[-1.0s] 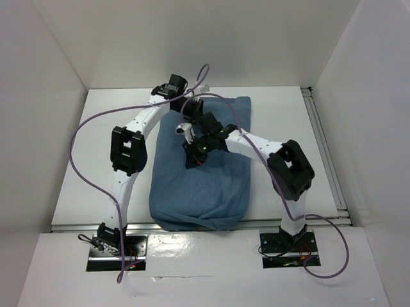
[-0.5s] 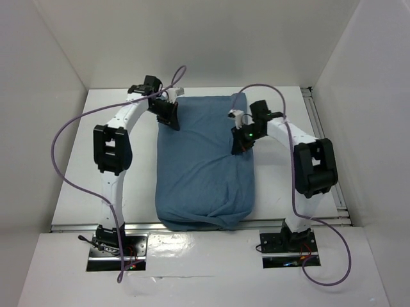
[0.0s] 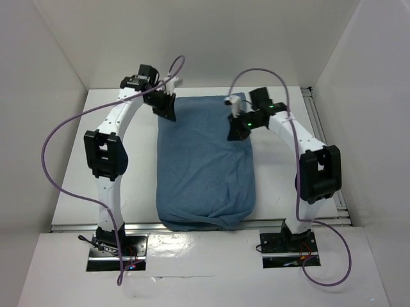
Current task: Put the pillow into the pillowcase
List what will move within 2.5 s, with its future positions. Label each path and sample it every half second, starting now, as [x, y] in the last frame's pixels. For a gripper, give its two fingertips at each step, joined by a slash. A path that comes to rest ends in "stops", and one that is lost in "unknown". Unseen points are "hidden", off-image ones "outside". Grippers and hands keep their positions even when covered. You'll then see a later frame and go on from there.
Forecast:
pillow in blue pillowcase: [205, 164] [206, 163] [203, 151] [201, 139] stops
robot's left gripper: [176, 120]/[176, 120] [198, 128]/[198, 128] [180, 132]/[180, 132] [171, 139]/[171, 139] [167, 140]/[168, 141] [153, 108]/[160, 111]
robot's right gripper: [228, 139]/[228, 139] [198, 173]/[198, 173] [217, 159]/[217, 159] [234, 143]/[234, 143] [236, 134]/[242, 129] [245, 99]/[264, 87]

